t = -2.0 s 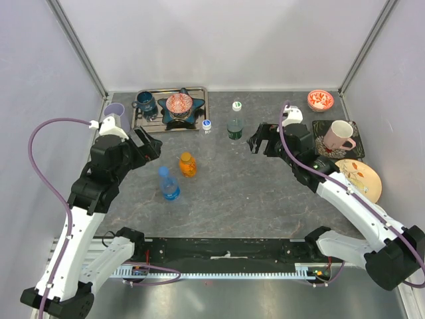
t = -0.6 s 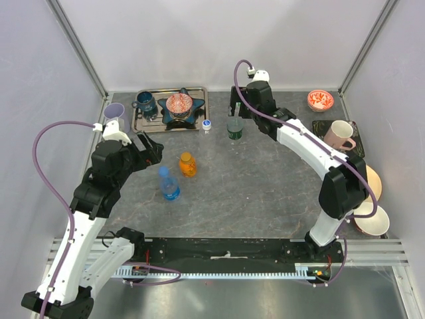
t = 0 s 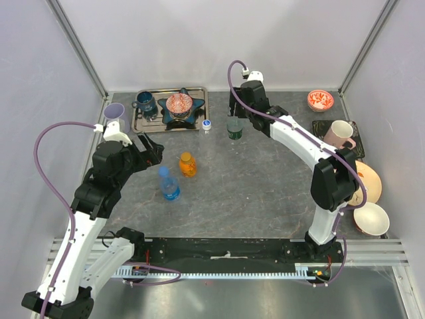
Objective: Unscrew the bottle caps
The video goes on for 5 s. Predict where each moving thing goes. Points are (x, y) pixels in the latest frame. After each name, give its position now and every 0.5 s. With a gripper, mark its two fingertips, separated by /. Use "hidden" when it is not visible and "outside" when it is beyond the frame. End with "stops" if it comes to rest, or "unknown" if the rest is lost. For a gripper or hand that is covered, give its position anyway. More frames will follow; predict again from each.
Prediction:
clear bottle with green label: (235, 122) (241, 127) (246, 138) (229, 167) (213, 170) (212, 168) (216, 162) (223, 154) stops
white and green bottle cap: hidden hidden hidden (255, 138) (241, 135) (240, 132) (241, 127) (242, 121) (239, 117) stops
robot's left gripper: (140, 153)/(162, 146) (140, 152)/(162, 145) (176, 127)/(193, 126) (220, 139)/(221, 157) (229, 150)/(229, 169) (233, 158)/(233, 172) (233, 152)/(236, 165) (230, 141)/(242, 154) (227, 136)/(240, 148) stops
robot's right gripper: (231, 108)/(247, 108) (241, 108)/(249, 108) (265, 119)/(273, 118) (246, 142)/(249, 139) (234, 137)/(236, 134) (233, 136)/(236, 133) (239, 128)/(250, 121) (250, 107)/(263, 108) (241, 111)/(254, 113) (234, 114)/(244, 115) (234, 115)/(241, 116)

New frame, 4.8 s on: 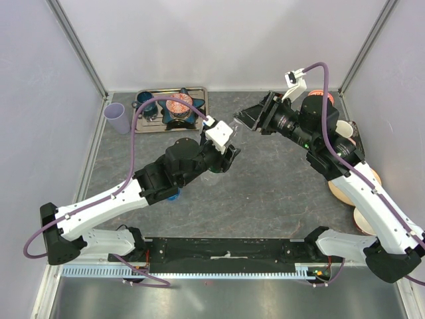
clear bottle with green label: (222, 151) (222, 152) (220, 162) (218, 174) (216, 185) (216, 180) (219, 161) (219, 152) stops
white and green bottle cap: (238, 118) (237, 119) (239, 128) (241, 143) (243, 160) (241, 152) (238, 129) (235, 119) stops
robot's left gripper: (227, 137)/(240, 149) (226, 138)/(239, 150) (231, 148)/(239, 162) (238, 173)/(231, 188) (235, 189)/(222, 201) (236, 176)/(229, 192) (234, 147)/(243, 162) (223, 138)/(237, 150) stops
robot's right gripper: (235, 113)/(243, 114) (235, 117)/(241, 117) (235, 125)/(239, 122) (237, 148)/(237, 139) (240, 171)/(237, 160) (242, 150)/(245, 123) (238, 114)/(254, 107) (233, 111)/(250, 110) (232, 111)/(245, 110) (230, 113)/(242, 112) (232, 115)/(236, 115)

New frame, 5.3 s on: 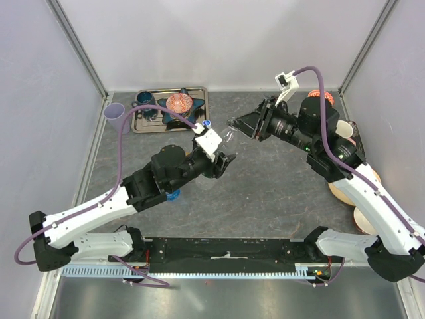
clear bottle with green label: (218, 157) (217, 173) (211, 182) (204, 175) (193, 171) (188, 169) (188, 170) (190, 169) (200, 166) (210, 164) (214, 164)
white and green bottle cap: (232, 122) (239, 140) (250, 148) (270, 123) hidden hidden hidden (263, 159) stops
robot's left gripper: (224, 142)/(236, 155) (235, 167)/(230, 183) (231, 184)/(219, 199) (230, 173)/(224, 189) (201, 154)/(206, 170) (199, 157)/(206, 172) (199, 157)/(206, 171) (199, 157)/(206, 171) (209, 153)/(217, 165) (226, 152)/(232, 164) (228, 151)/(235, 163)
robot's right gripper: (232, 120)/(236, 119) (235, 142)/(236, 135) (242, 165)/(240, 156) (274, 107)/(280, 105) (264, 166)/(270, 166) (265, 166)/(270, 167) (262, 158)/(268, 159) (256, 157)/(271, 160) (257, 101)/(274, 103) (233, 125)/(245, 120) (228, 133)/(236, 128)

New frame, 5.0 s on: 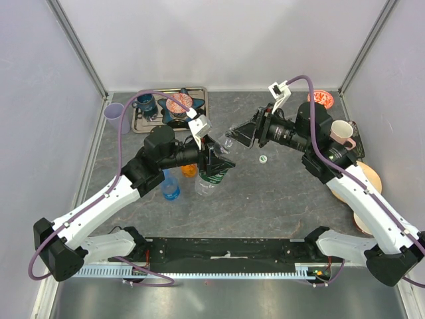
clear bottle with green label: (214, 164) (217, 164) (246, 141) (284, 114) (294, 108) (292, 105) stops
robot's left gripper: (229, 151)/(235, 163) (225, 145)/(236, 164) (185, 133)/(204, 152) (166, 150)/(186, 167) (173, 155)/(192, 168) (178, 155)/(198, 168) stops
robot's right gripper: (228, 133)/(236, 128) (227, 135)/(231, 133) (254, 102)/(261, 101) (295, 97)/(303, 100) (309, 84)/(315, 87) (302, 87)/(309, 89) (298, 88)/(308, 92) (293, 90)/(306, 95) (291, 90)/(305, 95) (287, 90)/(303, 96) (286, 84)/(307, 93)

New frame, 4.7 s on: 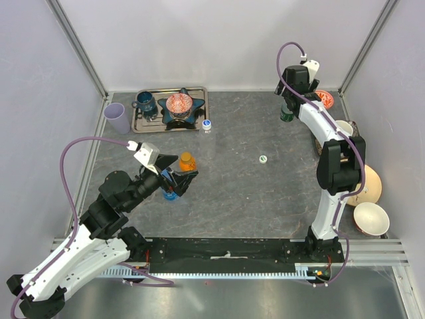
clear unlabeled bottle: (207, 140) (207, 140) (207, 140) (207, 140) (207, 140) (210, 141) (218, 149) (220, 163) (211, 170) (207, 173) (213, 169)
blue and white bottle cap: (207, 124) (207, 124) hidden hidden hidden hidden (242, 132) (239, 139) (229, 142) (224, 144) (227, 141)
robot's left gripper: (179, 156)/(197, 170) (174, 157)/(193, 170) (163, 160)/(183, 170) (160, 163)/(180, 173) (161, 163)/(181, 173) (163, 162)/(184, 172) (185, 135)/(205, 148) (215, 136)/(219, 153) (222, 155)/(221, 173) (224, 164)/(223, 177) (223, 156)/(230, 169)
robot's right gripper: (285, 89)/(303, 96) (274, 93)/(296, 100) (201, 122)/(223, 116) (198, 126)/(218, 121) (199, 123)/(213, 120) (207, 127)/(214, 125) (229, 120)/(236, 118) (234, 142)/(240, 139) (221, 144)/(226, 141) (219, 144)/(223, 142) (221, 130)/(237, 124)

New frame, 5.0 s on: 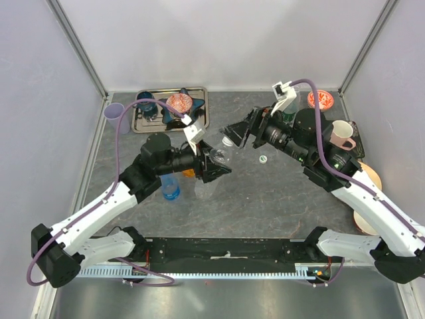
clear unlabeled bottle: (214, 168) (211, 162) (208, 161) (208, 161) (209, 162) (209, 164) (213, 175) (208, 187) (208, 185) (207, 170) (205, 159)
blue and white bottle cap: (228, 141) (224, 134) (218, 132) (218, 132) (220, 132) (222, 136) (227, 149) (231, 168) (232, 166) (228, 146) (223, 131)
robot's left gripper: (224, 156)/(231, 169) (215, 146)/(229, 158) (213, 144)/(228, 156) (213, 144)/(228, 156) (213, 145)/(227, 157) (215, 148)/(229, 160) (231, 167)/(227, 183) (228, 187)/(216, 201) (228, 180)/(220, 195) (223, 152)/(231, 169) (210, 140)/(225, 154)
robot's right gripper: (222, 127)/(239, 122) (221, 121)/(237, 121) (215, 129)/(227, 128) (214, 130)/(228, 130) (218, 129)/(226, 128) (222, 132)/(225, 132) (223, 149)/(224, 144) (230, 179)/(229, 171) (231, 169)/(237, 143) (234, 117)/(252, 108) (220, 122)/(237, 120)

